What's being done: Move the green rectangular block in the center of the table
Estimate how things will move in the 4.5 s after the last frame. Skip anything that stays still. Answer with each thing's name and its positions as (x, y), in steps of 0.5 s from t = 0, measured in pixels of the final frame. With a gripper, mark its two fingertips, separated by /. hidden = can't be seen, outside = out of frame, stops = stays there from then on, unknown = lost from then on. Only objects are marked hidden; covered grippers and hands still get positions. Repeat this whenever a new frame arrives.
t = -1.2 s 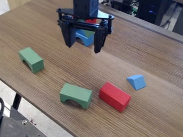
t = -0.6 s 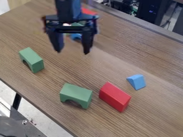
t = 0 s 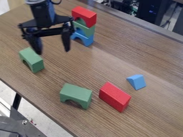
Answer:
green arch block: (32, 60) (32, 60) (32, 60) (32, 60) (36, 60) (44, 60) (64, 62) (74, 62) stops
black robot gripper: (40, 54)/(67, 51) (34, 57)/(60, 52) (27, 59)/(52, 53) (21, 62)/(45, 54) (26, 63)/(45, 56) (35, 64)/(51, 57) (56, 66)/(70, 58) (67, 66)/(78, 56) (66, 67)/(80, 54) (65, 67)/(82, 52)

